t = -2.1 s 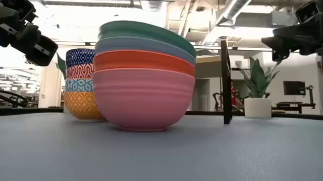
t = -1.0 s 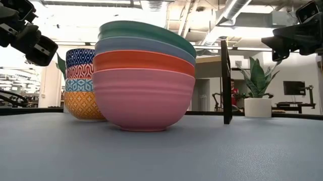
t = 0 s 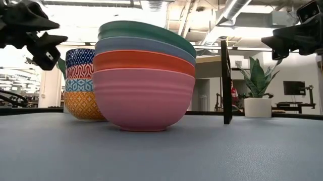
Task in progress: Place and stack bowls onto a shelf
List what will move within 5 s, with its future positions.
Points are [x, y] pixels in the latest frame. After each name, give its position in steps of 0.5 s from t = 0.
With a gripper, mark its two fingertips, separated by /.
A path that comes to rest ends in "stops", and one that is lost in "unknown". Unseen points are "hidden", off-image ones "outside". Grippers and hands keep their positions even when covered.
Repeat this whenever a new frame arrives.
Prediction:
green bowl: [146, 54] [146, 54] [146, 54] [146, 54] [146, 54] [146, 54] [146, 54] [146, 54] [146, 54] [147, 51] [147, 43]
robot's left gripper: [66, 38]/[59, 28] [78, 47]/[77, 38] [79, 49]/[79, 40] [79, 12]/[77, 1] outside outside outside [109, 19]/[92, 10] [114, 34]/[99, 28] [106, 34]/[96, 31] [97, 33]/[97, 32]
robot's right gripper: [274, 37]/[262, 43] [274, 37]/[263, 42] [263, 22]/[256, 33] [261, 20]/[255, 33] outside/[263, 3] [263, 5]/[258, 18] [260, 16]/[256, 29] stops

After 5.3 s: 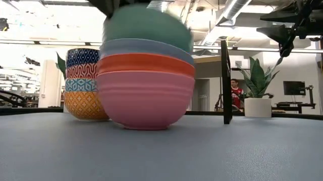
green bowl: [147, 38] [165, 29] [182, 20] [190, 34] [195, 43] [195, 46] stops
robot's left gripper: [112, 12]/[112, 12] outside [179, 2]/[179, 2] [189, 27]/[189, 27] [189, 34]/[189, 34] [192, 31]/[191, 32] outside outside [127, 6]/outside [125, 41]/[108, 31] [120, 41]/[108, 35]
robot's right gripper: [260, 18]/[256, 31] [260, 19]/[256, 31] [260, 21]/[256, 32] [260, 22]/[256, 34] [260, 23]/[256, 35] [260, 23]/[256, 35] [260, 24]/[256, 35] [260, 28]/[256, 39] [260, 30]/[256, 41] stops

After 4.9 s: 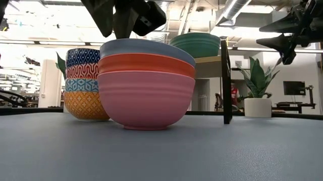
plain blue bowl: [147, 69] [147, 69] [147, 69] [147, 69] [146, 65] [154, 38] [167, 22] [181, 15] [190, 22] [192, 32] [193, 37]
plain orange bowl: [146, 83] [146, 83] [146, 83] [146, 83] [145, 79] [132, 82] [129, 82] stops
pink bowl: [146, 99] [146, 99] [146, 99] [146, 99] [144, 95] [131, 98] [128, 99] stops
robot's left gripper: [120, 41]/[107, 34] [124, 44]/[111, 38] [123, 53]/[107, 44] [118, 52]/[109, 47] [114, 47]/[114, 47] [129, 11]/[129, 11] outside [182, 3]/[182, 3] [191, 9]/[191, 9] [188, 23]/[188, 23] [190, 19]/[188, 18]
robot's right gripper: [260, 31]/[257, 42] [260, 31]/[257, 42] [260, 31]/[257, 42] [260, 31]/[257, 42] [260, 32]/[257, 43] [260, 33]/[257, 45] [259, 35]/[257, 46] [259, 36]/[257, 47] stops

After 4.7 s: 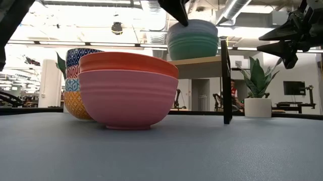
plain orange bowl: [129, 82] [129, 82] [129, 82] [129, 82] [129, 82] [129, 82] [128, 82] [127, 82] [126, 79] [130, 59] [150, 13]
pink bowl: [128, 99] [128, 99] [128, 99] [128, 99] [128, 99] [128, 99] [128, 98] [126, 98] [124, 96] [120, 88] [112, 94]
robot's left gripper: [188, 24]/[187, 24] outside outside [189, 22]/[189, 22] [188, 11]/[188, 11] outside [106, 30]/[84, 15] [99, 68]/[77, 59] [84, 68]/[81, 67] [103, 29]/[103, 29] outside

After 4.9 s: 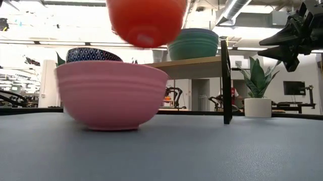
plain orange bowl: [147, 15] [163, 7] [177, 3] [177, 2] [179, 1] [187, 7] [191, 13] [192, 18] [192, 28] [192, 33] [192, 34]
robot's left gripper: outside outside outside outside outside outside [188, 12]/[188, 12] [185, 14]/[185, 14] [186, 26]/[186, 26] [188, 22]/[186, 21] [184, 4]/[182, 3]
robot's right gripper: [260, 44]/[258, 54] [260, 45]/[258, 55] [260, 46]/[258, 56] [258, 50]/[258, 59] [258, 50]/[258, 60] [259, 51]/[258, 60] [259, 55]/[259, 64] [259, 57]/[260, 66] [260, 58]/[260, 67] stops

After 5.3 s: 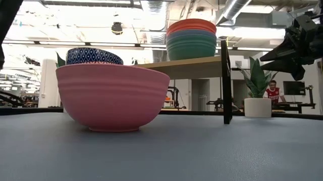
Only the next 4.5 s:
pink bowl: [113, 97] [113, 97] [113, 97] [113, 97] [111, 94] [109, 92] [107, 89] [126, 55] [145, 21] [157, 0]
robot's left gripper: outside outside outside [109, 14]/outside [93, 45]/[68, 29] [81, 72]/[52, 58] [63, 98]/[54, 96] [100, 21]/[100, 21] outside outside
robot's right gripper: [260, 60]/[261, 68] [260, 61]/[261, 69] [261, 61]/[261, 70] [261, 63]/[262, 71] [261, 64]/[262, 72] [262, 67]/[263, 75] stops

